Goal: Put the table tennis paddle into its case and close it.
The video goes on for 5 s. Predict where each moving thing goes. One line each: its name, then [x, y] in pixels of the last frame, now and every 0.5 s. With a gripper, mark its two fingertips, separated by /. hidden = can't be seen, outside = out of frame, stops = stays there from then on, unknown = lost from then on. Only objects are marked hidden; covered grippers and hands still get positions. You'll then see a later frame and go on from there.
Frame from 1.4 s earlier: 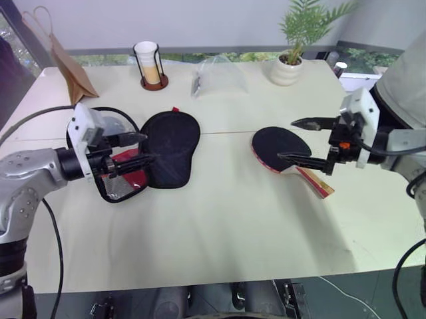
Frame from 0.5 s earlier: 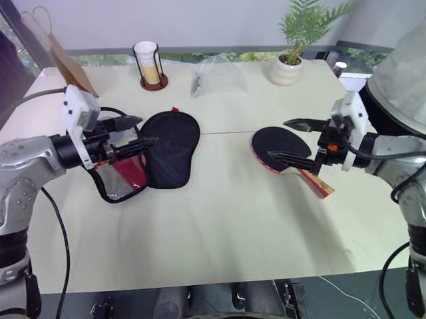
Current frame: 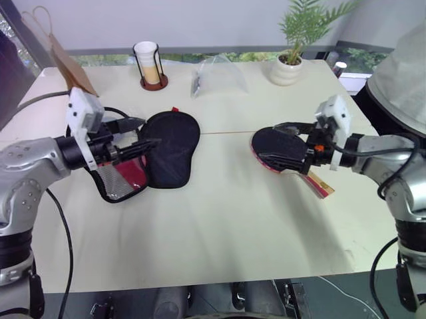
black table tennis paddle: [288, 156] [285, 155] [283, 154] [282, 154] [282, 154] [282, 154] [282, 154] [282, 154] [282, 154] [282, 154] [288, 123]
black and red paddle case: [136, 152] [133, 153] [131, 154] [131, 156] [139, 163] [163, 180] [182, 187] [188, 189] stops
blue-grey plush zipper charm: [108, 129] [104, 130] [101, 131] [100, 132] [105, 134] [125, 144] [139, 153] [142, 156] stops
left gripper: [146, 121]/[162, 140] [140, 123]/[155, 143] [133, 126]/[149, 145] [128, 127]/[146, 147] [127, 125]/[145, 146] [132, 125]/[149, 146] [137, 127]/[151, 148] [142, 130]/[156, 151] [151, 134]/[165, 154] [155, 134]/[168, 154] [160, 130]/[173, 150]
right gripper: [272, 128]/[257, 156] [234, 139]/[222, 163] [196, 150]/[188, 170] [176, 163]/[170, 175] [192, 168]/[189, 174] [223, 177]/[221, 182] [243, 179]/[241, 184] [261, 160]/[254, 173] [304, 158]/[289, 173] [312, 170]/[300, 179] [313, 148]/[304, 154]

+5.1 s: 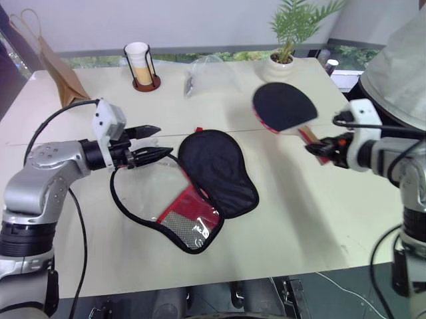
black table tennis paddle: [290, 115] [254, 134] [218, 153] [216, 162] [217, 163] [217, 163] [217, 163] [222, 161] stops
black and red paddle case: [187, 189] [187, 189] [187, 189] [187, 189] [187, 189] [188, 189] [192, 187] [218, 167] [223, 171] stops
left gripper: [161, 129]/[174, 149] [163, 133]/[175, 153] [165, 138]/[176, 158] [162, 138]/[172, 158] [122, 145]/[131, 166] [102, 165]/[110, 186] [152, 177]/[157, 201] [189, 135]/[196, 158] [220, 158]/[226, 175] [205, 143]/[215, 161] [190, 128]/[203, 146]
right gripper: [313, 142]/[305, 148] [280, 158]/[272, 164] [246, 175]/[238, 181] [246, 167]/[225, 183] [271, 136]/[255, 162] [271, 140]/[262, 173] [279, 148]/[274, 181] [291, 136]/[283, 169] [292, 140]/[280, 172] [273, 155]/[264, 181] [255, 170]/[248, 190]

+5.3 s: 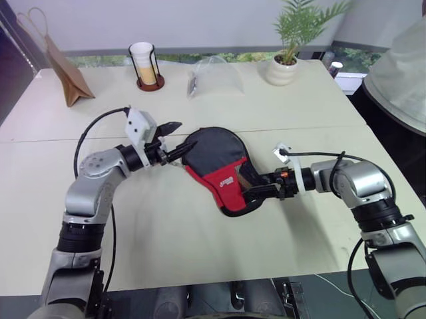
black table tennis paddle: [222, 161] [219, 171] [219, 184] [220, 187] [220, 187] [220, 187] [220, 187] [217, 186] stops
black and red paddle case: [223, 171] [222, 181] [223, 194] [223, 198] [222, 198] [222, 198] [222, 198] [220, 198] stops
blue-grey plush zipper charm: [150, 154] [152, 155] [159, 160] [159, 162] [156, 162] [156, 162] [156, 162] [154, 162] stops
left gripper: [182, 123]/[198, 141] [181, 123]/[198, 140] [181, 124]/[197, 140] [183, 129]/[198, 148] [196, 149]/[203, 173] [207, 169]/[212, 192] [213, 179]/[218, 201] [196, 165]/[205, 189] [160, 144]/[171, 166] [151, 145]/[159, 170] [148, 147]/[154, 173]
right gripper: [248, 177]/[242, 193] [248, 193]/[245, 203] [249, 213]/[248, 219] [250, 220]/[249, 225] [272, 189]/[265, 206] [243, 152]/[235, 174] [208, 131]/[205, 154] [206, 142]/[203, 166] [213, 165]/[209, 188] [209, 167]/[204, 192] [206, 168]/[200, 195]

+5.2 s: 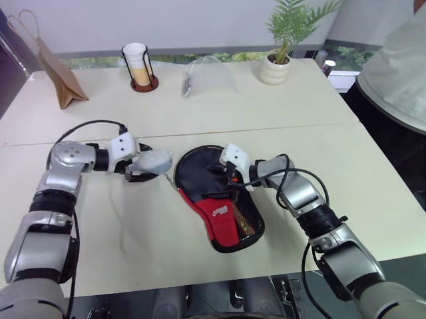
blue-grey plush zipper charm: [152, 161] [162, 148] [190, 130] [227, 130] [263, 136] [268, 146] [269, 146] [268, 145] [268, 145] [269, 145] [272, 149]
left gripper: [154, 150]/[160, 174] [163, 144]/[166, 155] [189, 126]/[192, 135] [225, 127]/[226, 135] [262, 134]/[260, 142] [242, 121]/[248, 140] [213, 122]/[220, 146] [213, 151]/[213, 176] [221, 165]/[220, 191] [222, 167]/[223, 193] [223, 167]/[224, 193]
right gripper: [206, 168]/[200, 195] [208, 168]/[202, 194] [204, 169]/[197, 196] [203, 171]/[195, 197] [203, 173]/[193, 199] [205, 173]/[194, 199] [218, 168]/[208, 192] [247, 142]/[234, 166] [272, 131]/[256, 150] [273, 136]/[260, 148] [271, 147]/[264, 153]

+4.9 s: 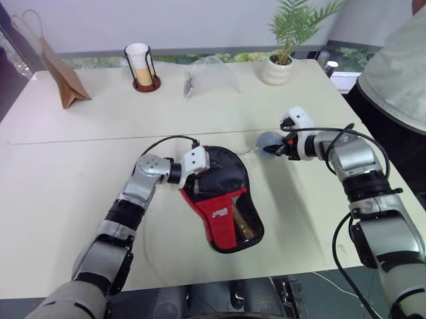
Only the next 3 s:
blue-grey plush zipper charm: [270, 145] [277, 164] [287, 187] [296, 212] [307, 240] [316, 239] [322, 238]
right gripper: [270, 143]/[262, 149] [277, 163]/[271, 170] [286, 187]/[280, 195] [296, 211]/[290, 221] [307, 237]/[302, 248] [312, 225]/[308, 252] [314, 175]/[311, 212]

